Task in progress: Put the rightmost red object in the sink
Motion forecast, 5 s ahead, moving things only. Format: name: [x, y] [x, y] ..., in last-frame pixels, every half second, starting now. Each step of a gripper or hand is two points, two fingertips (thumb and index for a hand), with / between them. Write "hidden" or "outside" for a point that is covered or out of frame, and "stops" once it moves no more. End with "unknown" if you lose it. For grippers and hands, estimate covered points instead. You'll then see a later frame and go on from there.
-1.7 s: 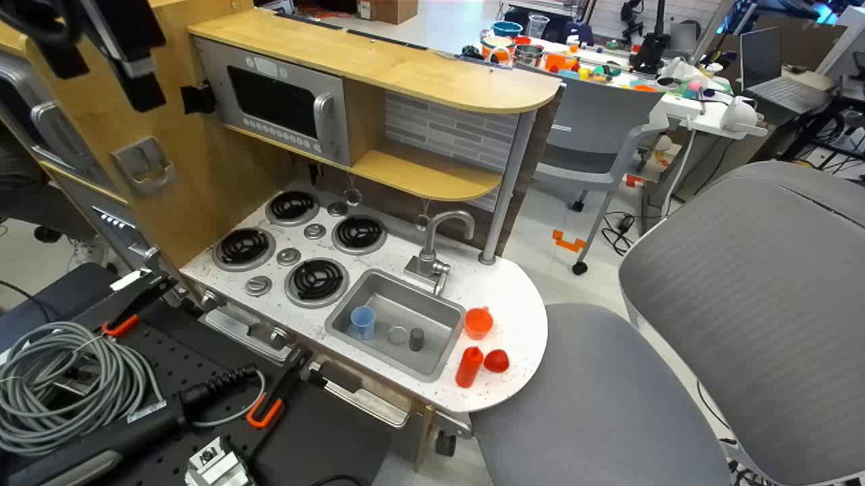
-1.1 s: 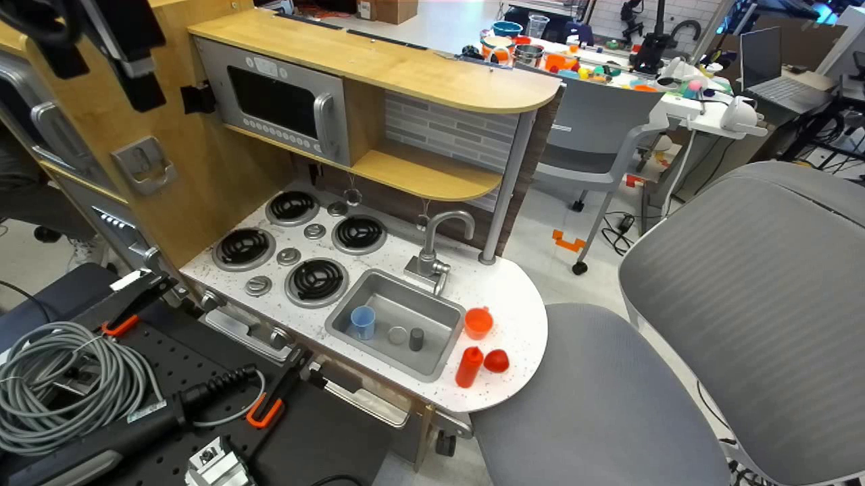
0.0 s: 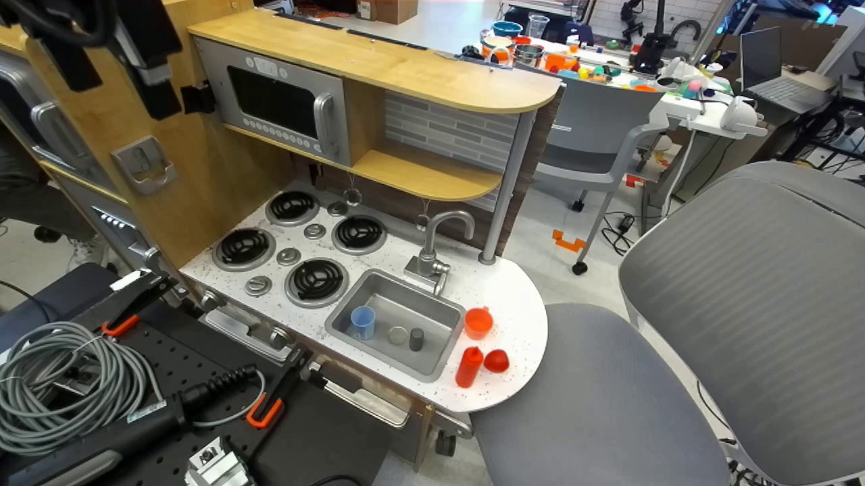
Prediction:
gripper: [170, 115]/[97, 92] [287, 188]/[210, 164] [380, 296]/[306, 273] [455, 370]/[385, 341] [543, 429]/[472, 383] [613, 417]/[543, 366] [616, 375]/[555, 333] [579, 375]/[527, 340] [541, 373]/[495, 344] [527, 369]/[483, 344] [523, 374]/[478, 352]

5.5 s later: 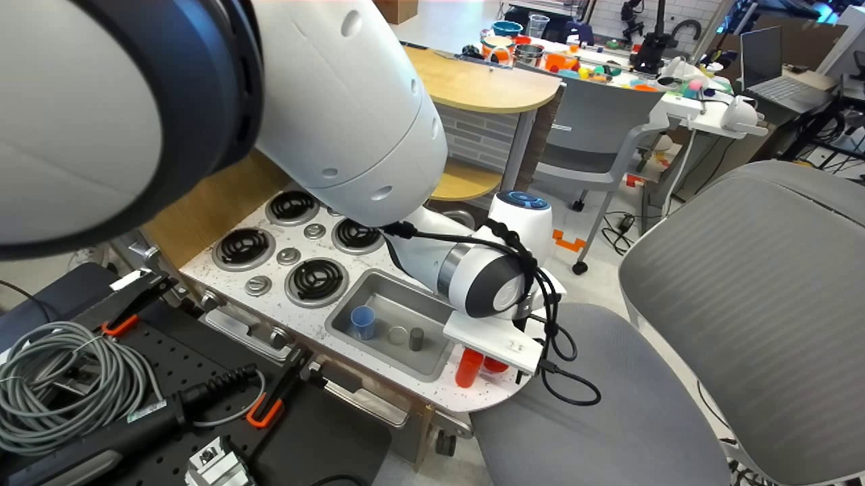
small round red toy fruit: [496, 360] [496, 360] [496, 360] [496, 337] [465, 291] [410, 281] [376, 285] hidden hidden hidden hidden
human hand: outside outside outside outside outside outside outside outside outside [618, 474]/[578, 462] [600, 481]/[562, 472]
gripper: [517, 378]/[473, 359] [517, 370]/[472, 356] [514, 368]/[482, 358] [512, 352]/[488, 345] [490, 292]/[464, 287] [409, 278]/[385, 276] [389, 295]/[365, 292] [406, 303]/[384, 297] [410, 312]/[390, 305] stops

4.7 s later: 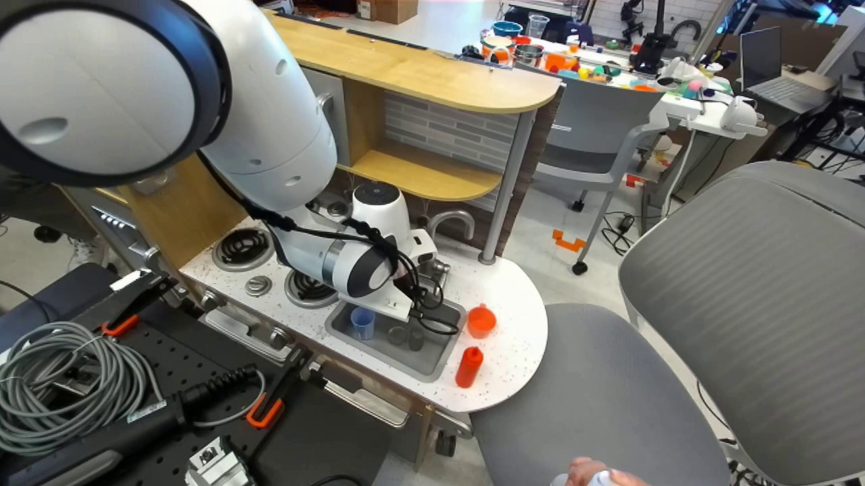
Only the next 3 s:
human hand: [614, 474]/[574, 463] [595, 483]/[557, 475] outside outside outside outside outside
gripper: [409, 311]/[391, 305] [412, 313]/[393, 307] [410, 314]/[392, 308] [409, 318]/[387, 311] [418, 303]/[383, 292] [423, 285]/[387, 267] [448, 275]/[407, 247]

